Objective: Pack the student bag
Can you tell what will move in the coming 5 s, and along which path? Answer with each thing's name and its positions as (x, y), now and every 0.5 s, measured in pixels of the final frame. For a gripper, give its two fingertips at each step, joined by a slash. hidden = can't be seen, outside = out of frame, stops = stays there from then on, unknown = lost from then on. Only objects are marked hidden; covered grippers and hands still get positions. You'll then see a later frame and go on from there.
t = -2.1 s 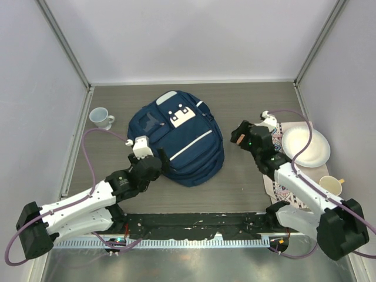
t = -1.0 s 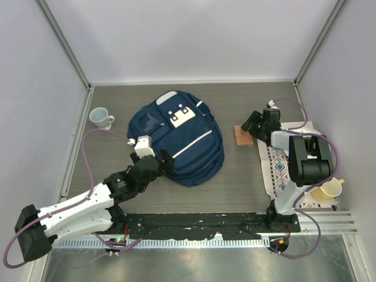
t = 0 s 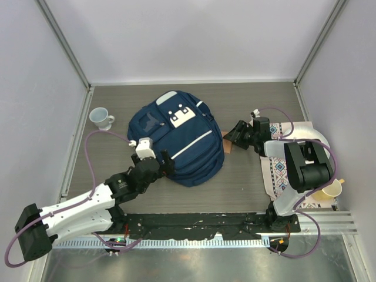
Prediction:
brown leather wallet: (223, 142) (222, 143) (233, 135) (231, 124) (195, 139) (189, 152) (188, 155) (186, 156) (179, 156) (184, 160) (190, 162)
robot's left gripper: (154, 163)/(174, 161) (154, 164)/(173, 162) (154, 163)/(172, 160) (152, 161)/(169, 158) (161, 154)/(176, 153) (168, 152)/(182, 151) (175, 149)/(188, 149) (186, 150)/(189, 149) (176, 148)/(177, 148) (183, 153)/(184, 153) (193, 154)/(194, 154)
robot's right gripper: (224, 138)/(231, 142) (227, 141)/(228, 142) (240, 133)/(241, 133) (240, 119)/(240, 119) (199, 135)/(199, 135) (195, 147)/(195, 147) (194, 150)/(194, 150) (194, 151)/(195, 151) (198, 153)/(204, 152) (196, 163)/(199, 162) (195, 165)/(196, 163)

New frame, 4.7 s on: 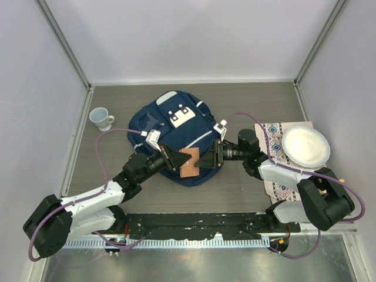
brown leather wallet: (189, 162) (191, 161) (201, 154) (228, 136) (243, 132) (241, 134) (234, 138) (223, 139) (213, 139) (203, 137) hidden
robot's left gripper: (189, 154)/(190, 154) (193, 153)/(194, 153) (181, 152)/(192, 152) (184, 153)/(201, 157) (184, 151)/(202, 159) (189, 152)/(198, 156) (194, 152)/(195, 152) (194, 141)/(194, 141) (198, 133)/(199, 133) stops
robot's right gripper: (195, 165)/(197, 163) (195, 164)/(196, 163) (198, 160)/(198, 159) (233, 136)/(234, 136) (242, 137)/(243, 137) (241, 138)/(242, 138) (234, 142)/(235, 143) (223, 145)/(224, 145) (214, 143)/(214, 144) (196, 137)/(197, 137) (187, 134)/(190, 138)

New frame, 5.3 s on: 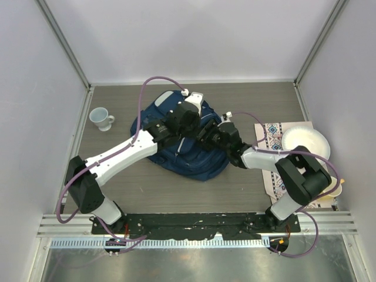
robot's left gripper: (199, 130)/(199, 130) (199, 131)/(200, 131) (199, 135)/(202, 136) (186, 135)/(203, 138) (159, 148)/(176, 147) (166, 147)/(179, 146) (167, 148)/(179, 146) (176, 147)/(176, 147) (179, 144)/(179, 144) stops
robot's right gripper: (188, 133)/(195, 140) (197, 134)/(205, 140) (219, 135)/(229, 141) (217, 135)/(227, 142) (211, 137)/(221, 143) (209, 139)/(218, 144) (208, 137)/(217, 141) (204, 141)/(214, 143) (187, 161)/(199, 160) (183, 159)/(191, 159) (183, 158)/(191, 158)

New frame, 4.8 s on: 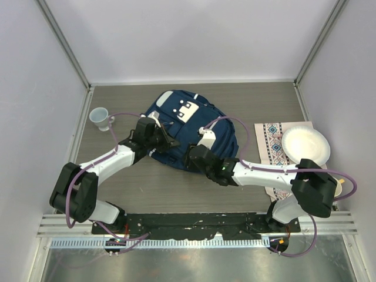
navy blue backpack: (188, 132) (188, 132) (187, 131) (185, 131) (181, 134) (180, 135) (179, 135) (179, 135) (181, 134) (186, 133) (189, 134)
robot's left gripper: (179, 144)/(179, 143) (179, 143)/(179, 143) (179, 141)/(179, 140) (174, 141)/(175, 141) (165, 145)/(167, 145) (157, 148)/(170, 140) (167, 159)/(178, 148) (177, 157)/(184, 147) (180, 153)/(180, 153) (178, 146)/(178, 146) (168, 144)/(168, 144)
robot's right gripper: (183, 158)/(191, 158) (182, 160)/(189, 160) (187, 155)/(187, 155) (193, 157)/(194, 157) (201, 159)/(201, 159) (202, 161)/(202, 161) (201, 162)/(201, 162) (201, 162)/(201, 162) (201, 162)/(201, 162) (194, 163)/(194, 163) (206, 153)/(207, 153)

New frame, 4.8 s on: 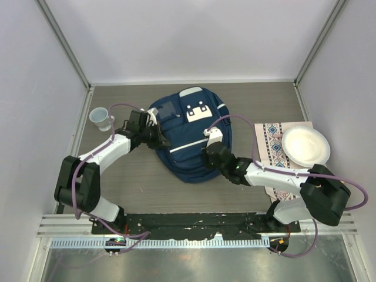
navy blue backpack: (190, 134) (187, 133) (186, 133) (186, 133) (185, 132) (184, 133) (183, 133) (183, 133) (183, 133) (184, 132) (186, 131)
robot's left gripper: (170, 145)/(170, 145) (158, 151)/(169, 145) (162, 159)/(170, 148) (171, 157)/(177, 146) (174, 154)/(174, 154) (157, 147)/(158, 147) (149, 152)/(158, 141) (143, 151)/(150, 136) (163, 158)/(170, 143) (172, 155)/(177, 141) (173, 146)/(173, 146)

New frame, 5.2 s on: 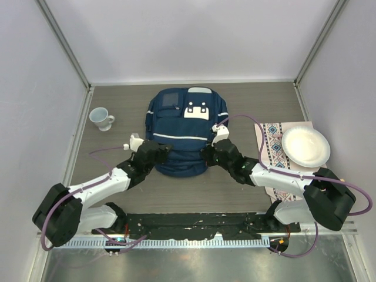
robot's left gripper: (170, 145)/(170, 145) (158, 146)/(159, 146) (160, 146)/(160, 146) (166, 150)/(166, 150) (174, 154)/(176, 152) (156, 159)/(171, 152) (149, 154)/(166, 147) (159, 154)/(173, 145) (161, 147)/(176, 139) (137, 140)/(155, 132) (113, 144)/(130, 133)
robot's right gripper: (202, 153)/(203, 153) (201, 152)/(201, 152) (204, 148)/(205, 147) (208, 146)/(208, 146) (221, 135)/(230, 136) (228, 129)/(239, 132) (214, 134)/(228, 138) (211, 138)/(220, 143) (213, 138)/(226, 143) (234, 122)/(252, 128) (238, 122)/(257, 127)

